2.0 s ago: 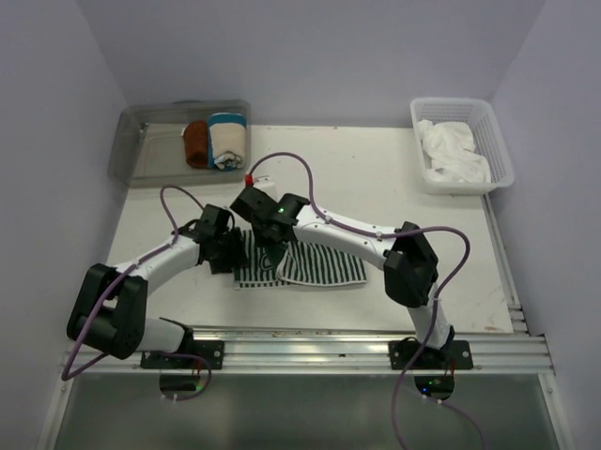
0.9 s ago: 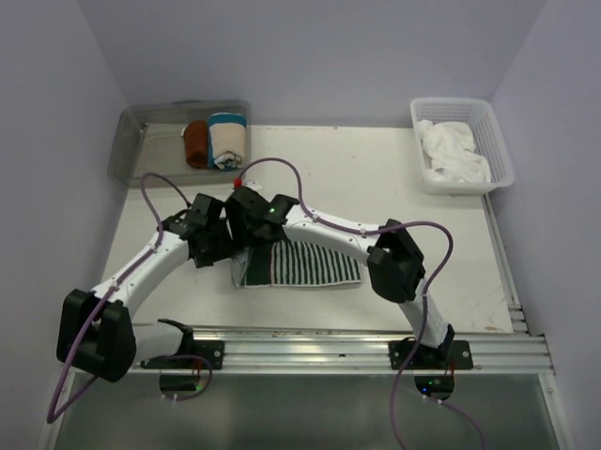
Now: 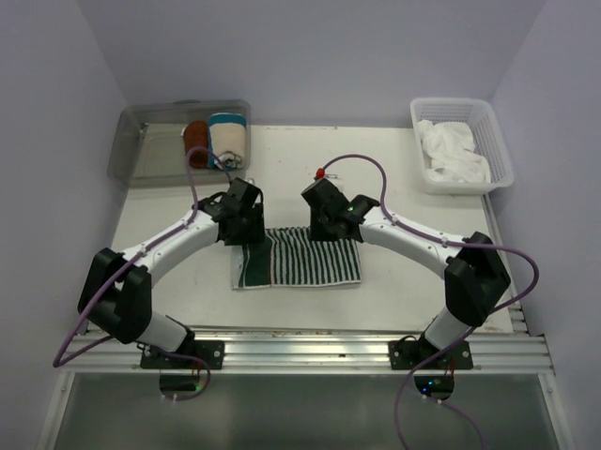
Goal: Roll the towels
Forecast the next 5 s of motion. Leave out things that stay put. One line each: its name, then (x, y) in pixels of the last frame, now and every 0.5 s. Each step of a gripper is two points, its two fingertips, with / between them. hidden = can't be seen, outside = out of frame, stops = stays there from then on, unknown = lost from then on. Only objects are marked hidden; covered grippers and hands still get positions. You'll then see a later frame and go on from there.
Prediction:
robot's left gripper: (243, 242)/(262, 241) (238, 242)/(257, 240) (247, 236)/(249, 235) (247, 243)/(270, 238) (261, 243)/(275, 239) (260, 245)/(264, 244) (263, 242)/(265, 241) (239, 243)/(253, 239) (250, 238)/(258, 237) (244, 242)/(249, 241) (243, 246)/(248, 245)
robot's right gripper: (313, 235)/(318, 235) (313, 235)/(318, 235) (312, 235)/(317, 235) (310, 236)/(314, 236) (309, 236)/(314, 236) (309, 236)/(313, 236) (309, 236)/(313, 236) (309, 236)/(314, 236) (309, 235)/(312, 235) (328, 226)/(331, 226) (345, 233)/(347, 233)

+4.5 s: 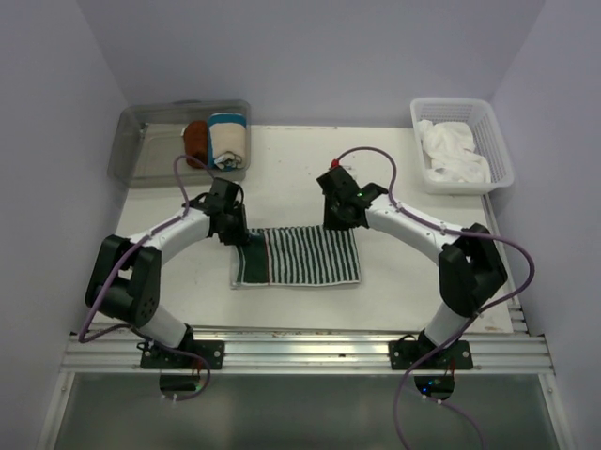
green and white striped towel: (296, 256) (295, 255) (295, 255) (295, 254) (291, 253) (297, 253) (304, 253) (305, 253) (308, 250) (312, 245) (312, 245)
robot's left gripper: (244, 242)/(249, 241) (243, 246)/(248, 245) (239, 234)/(246, 233) (245, 242)/(250, 241) (239, 231)/(245, 230) (243, 254)/(249, 253) (277, 213)/(282, 213) (275, 217)/(282, 217) (284, 236)/(290, 236) (275, 221)/(284, 222) (250, 251)/(260, 251)
robot's right gripper: (328, 226)/(332, 226) (345, 233)/(347, 233) (348, 225)/(350, 225) (348, 250)/(350, 250) (345, 232)/(348, 232) (338, 237)/(341, 237) (337, 283)/(340, 283) (344, 271)/(348, 271) (343, 290)/(347, 290) (336, 286)/(345, 285) (313, 299)/(327, 287)

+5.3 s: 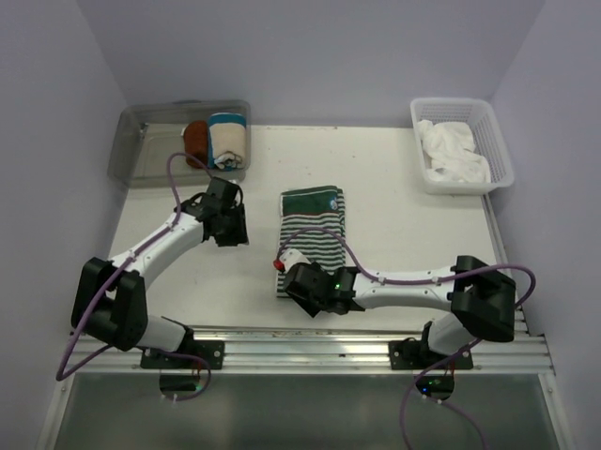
robot's left gripper: (238, 243)/(248, 242) (247, 243)/(257, 241) (248, 245)/(259, 244) (252, 249)/(264, 249) (256, 253)/(267, 253) (273, 266)/(279, 267) (279, 287)/(285, 288) (272, 269)/(286, 271) (272, 261)/(282, 263) (271, 266)/(278, 267) (276, 273)/(282, 274)
robot's right gripper: (309, 301)/(321, 287) (315, 298)/(319, 293) (316, 294)/(316, 293) (314, 299)/(324, 287) (320, 302)/(324, 297) (320, 298)/(320, 298) (318, 294)/(318, 294) (319, 293)/(319, 293) (310, 290)/(311, 290) (309, 288)/(309, 288) (308, 282)/(309, 282)

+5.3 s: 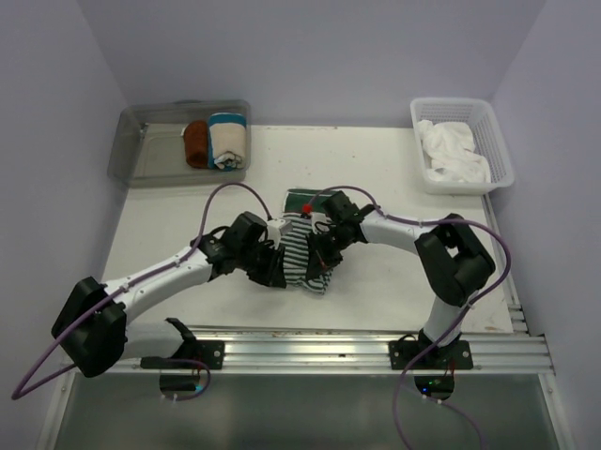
robot's left gripper: (281, 283)/(286, 285) (285, 266)/(290, 268) (288, 266)/(293, 267) (291, 263)/(296, 264) (292, 264)/(296, 265) (292, 264)/(296, 265) (291, 262)/(295, 263) (287, 257)/(291, 258) (282, 258)/(286, 259) stops
robot's right gripper: (308, 278)/(308, 278) (308, 277)/(309, 277) (308, 273)/(308, 273) (313, 266)/(319, 264) (310, 275)/(323, 268) (313, 275)/(317, 273) (318, 264)/(320, 263) (317, 265)/(318, 264) (316, 264)/(317, 264) (317, 264)/(325, 260) (323, 258)/(327, 256)

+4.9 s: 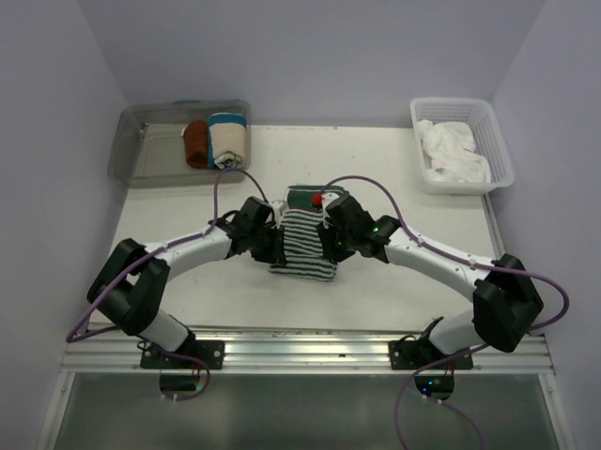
green and white striped towel: (310, 233) (311, 233) (312, 232) (312, 231) (312, 230) (313, 230) (311, 240) (309, 246) stops
robot's left gripper: (281, 262)/(285, 262) (282, 261)/(286, 262) (286, 256)/(290, 257) (286, 258)/(290, 259) (285, 257)/(289, 257) (285, 256)/(289, 257) (269, 235)/(279, 235) (251, 244)/(275, 245) (251, 269)/(274, 265) (260, 269)/(277, 265) (272, 264)/(274, 264)
robot's right gripper: (325, 256)/(330, 253) (322, 265)/(326, 263) (320, 264)/(331, 256) (311, 274)/(323, 261) (309, 276)/(322, 261) (313, 266)/(315, 265) (310, 276)/(310, 276) (305, 281)/(306, 281) (299, 282)/(300, 282) (297, 284)/(298, 283) (301, 278)/(314, 271)

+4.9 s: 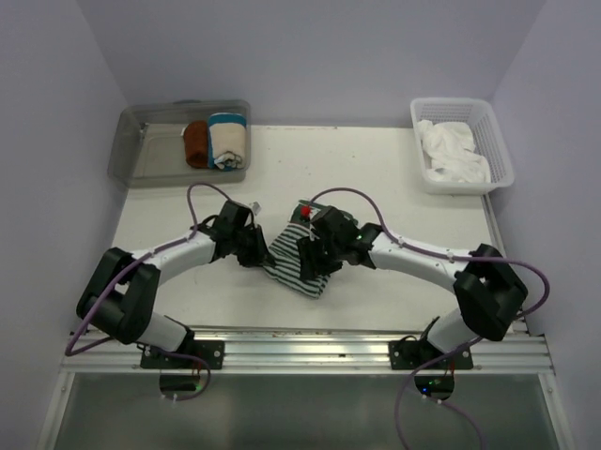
robot's left gripper: (272, 264)/(274, 264) (272, 265)/(274, 264) (270, 266)/(277, 264) (259, 256)/(284, 250) (254, 264)/(281, 257) (258, 268)/(281, 261) (273, 264)/(277, 263) (272, 264)/(276, 263) (273, 264)/(276, 263) (263, 267)/(282, 260) (258, 261)/(284, 252)
robot's right gripper: (301, 278)/(314, 273) (297, 293)/(309, 276) (303, 285)/(303, 284) (302, 278)/(302, 278) (297, 279)/(297, 279) (294, 279)/(294, 279) (296, 278)/(305, 276) (294, 286)/(309, 271) (290, 293)/(300, 277) (297, 285)/(297, 285) (295, 279)/(295, 279)

